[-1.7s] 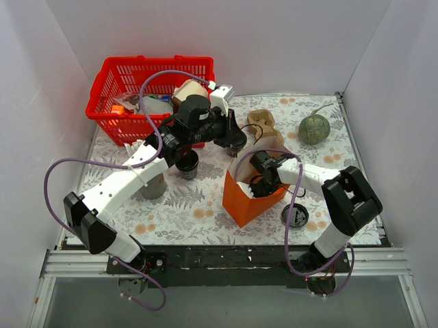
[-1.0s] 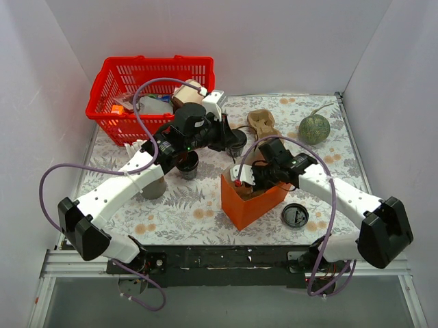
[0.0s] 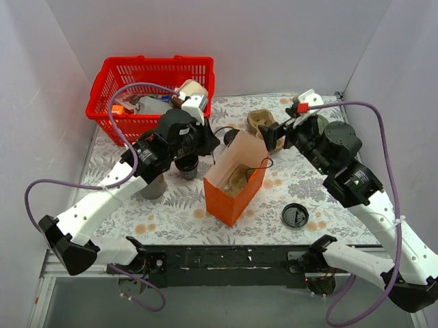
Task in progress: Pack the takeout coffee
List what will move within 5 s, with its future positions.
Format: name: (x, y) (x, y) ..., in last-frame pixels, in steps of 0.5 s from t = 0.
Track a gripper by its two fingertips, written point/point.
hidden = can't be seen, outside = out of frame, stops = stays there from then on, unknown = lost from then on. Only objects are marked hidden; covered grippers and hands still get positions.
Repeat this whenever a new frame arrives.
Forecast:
orange paper bag: (236, 178) (218, 178) (212, 179) stops
brown pulp cup carrier: (237, 183) (220, 182) (215, 182) stops
robot's left gripper: (218, 141)/(219, 141) (197, 144)/(198, 144) (180, 147)/(206, 144) (173, 149)/(200, 145) (165, 155)/(191, 149) (164, 160)/(190, 152) stops
robot's right gripper: (260, 124)/(286, 109) (278, 124)/(304, 120) (277, 137)/(299, 135) (266, 139)/(286, 136) (239, 139)/(257, 142) (239, 135)/(253, 141) (237, 137)/(247, 141) (240, 141)/(247, 144) (240, 141)/(245, 143) stops

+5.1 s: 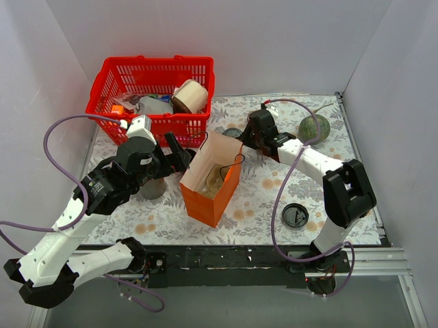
orange paper bag: (211, 179) (211, 179) (211, 179) (212, 179) (213, 179) (231, 176) (237, 174) stops
coffee cup with black lid: (233, 139) (248, 130) (251, 115) (239, 127) (226, 145) (234, 149) (243, 159) (238, 174) (237, 178) (234, 183) (234, 184)
brown pulp cup carrier: (214, 182) (214, 182) (214, 182) (214, 182) (215, 182) (230, 181) (232, 183) (236, 184) hidden hidden hidden
robot's left gripper: (163, 161)/(189, 154) (163, 161)/(189, 155) (173, 161)/(199, 157) (185, 161)/(202, 159) (194, 166)/(198, 166) (211, 162)/(212, 162) (217, 159)/(218, 160) (221, 160)/(222, 160) stops
robot's right gripper: (241, 138)/(245, 139) (258, 127)/(262, 128) (263, 110)/(267, 110) (252, 117)/(254, 115) (237, 133)/(238, 130) (243, 138)/(245, 135) (251, 148)/(254, 146) (244, 161)/(246, 160) (241, 166)/(244, 165) (239, 174)/(242, 173) (240, 175)/(243, 174)

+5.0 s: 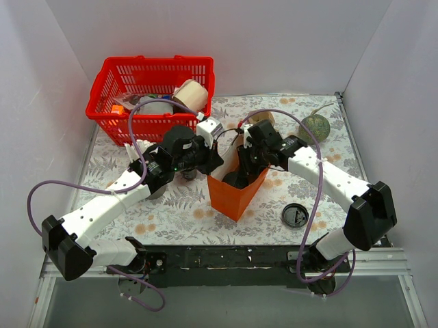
robot's right gripper: (240, 175)/(243, 174) (242, 176)/(245, 174) (241, 176)/(243, 175) (240, 175)/(243, 174) (241, 177)/(244, 175) (237, 182)/(249, 175) (231, 188)/(247, 178) (228, 192)/(246, 181) (225, 193)/(241, 182) stops

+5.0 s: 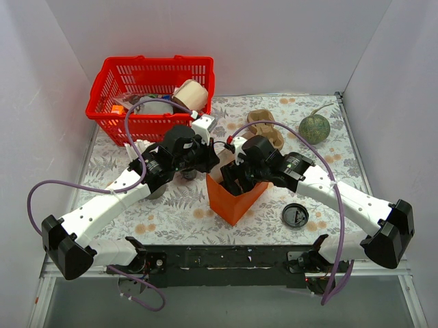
robot's left gripper: (218, 159)/(219, 159) (219, 159)/(219, 159) (220, 158)/(221, 158) (224, 157)/(225, 157) (226, 158)/(227, 158) (223, 158)/(224, 159) (223, 160)/(224, 161) (222, 160)/(223, 160) (208, 154)/(231, 161) (168, 152)/(195, 148) (136, 179)/(158, 165)
robot's right gripper: (224, 194)/(239, 184) (224, 194)/(238, 183) (226, 194)/(239, 182) (232, 194)/(245, 181) (232, 190)/(246, 178) (230, 181)/(248, 172) (232, 171)/(251, 164) (235, 164)/(254, 155) (244, 154)/(263, 143) (264, 149)/(289, 140) (280, 151)/(308, 146)

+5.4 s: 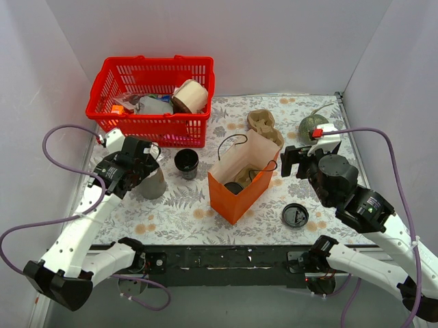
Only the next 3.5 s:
white wrapped straw: hidden hidden (135, 167) (163, 140) (239, 95) (253, 134) (244, 144) (238, 174)
robot's left gripper: (133, 175)/(149, 163) (143, 174)/(144, 173) (136, 149)/(137, 149) (112, 90)/(113, 89) (217, 86)/(217, 86) (228, 122)/(229, 122) (223, 134)/(223, 134) (245, 135)/(266, 134)
robot's right gripper: (283, 153)/(311, 148) (284, 153)/(312, 148) (284, 153)/(313, 148) (301, 141)/(331, 140) (297, 141)/(328, 139) (300, 141)/(331, 141) (300, 142)/(330, 142) (294, 145)/(324, 144)

